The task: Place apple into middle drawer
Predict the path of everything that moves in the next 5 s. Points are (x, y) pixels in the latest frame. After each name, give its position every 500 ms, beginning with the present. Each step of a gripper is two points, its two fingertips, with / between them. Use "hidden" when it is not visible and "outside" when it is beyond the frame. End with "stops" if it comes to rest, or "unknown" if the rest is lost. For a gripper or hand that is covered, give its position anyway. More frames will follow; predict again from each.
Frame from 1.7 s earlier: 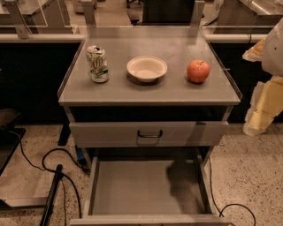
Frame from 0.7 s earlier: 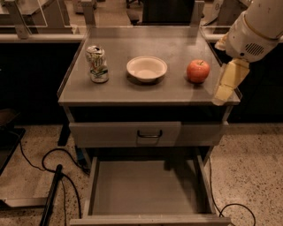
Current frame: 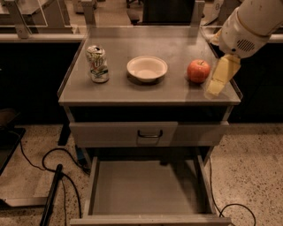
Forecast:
robot gripper with yellow fingers: (210, 96)/(211, 42) (203, 87)/(205, 38) (199, 84)/(202, 37) (200, 82)/(201, 37) (200, 80)/(201, 38) (200, 79)/(201, 38) (200, 80)/(201, 41) (200, 83)/(201, 45) (199, 86)/(200, 49) (199, 85)/(200, 53) (198, 83)/(198, 57)

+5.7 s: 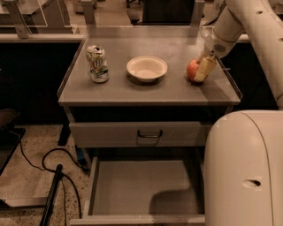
red apple: (198, 71) (197, 64) (200, 63) (202, 66) (203, 81) (203, 101) (201, 109) (203, 126) (200, 150) (197, 159) (193, 166)
robot gripper with yellow fingers: (198, 80)/(196, 63) (197, 73)/(197, 55) (200, 73)/(200, 53) (203, 77)/(202, 56) (203, 92)/(203, 70) (203, 113)/(203, 90) (202, 122)/(201, 99) (203, 139)/(203, 116) (199, 162)/(199, 139) (196, 172)/(197, 149) (192, 178)/(193, 156)

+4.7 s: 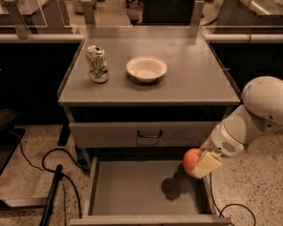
red apple: (196, 162) (191, 168) (185, 176) (182, 177) (179, 180) (170, 186) (168, 188) (165, 189) (161, 191) (158, 193) (155, 194)
robot gripper with yellow fingers: (195, 175)/(196, 153) (189, 180)/(191, 159) (182, 186)/(185, 167) (177, 188)/(182, 169) (174, 190)/(179, 172) (164, 194)/(170, 178) (162, 195)/(168, 180) (158, 195)/(165, 181) (154, 197)/(161, 184) (151, 199)/(157, 186) (147, 200)/(154, 187)

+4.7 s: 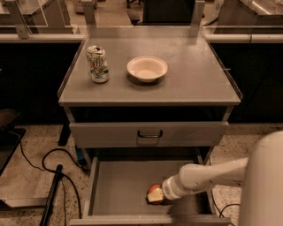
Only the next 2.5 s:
robot gripper with yellow fingers: (149, 199)/(156, 187) (146, 200)/(153, 187) (145, 200)/(152, 188) stops

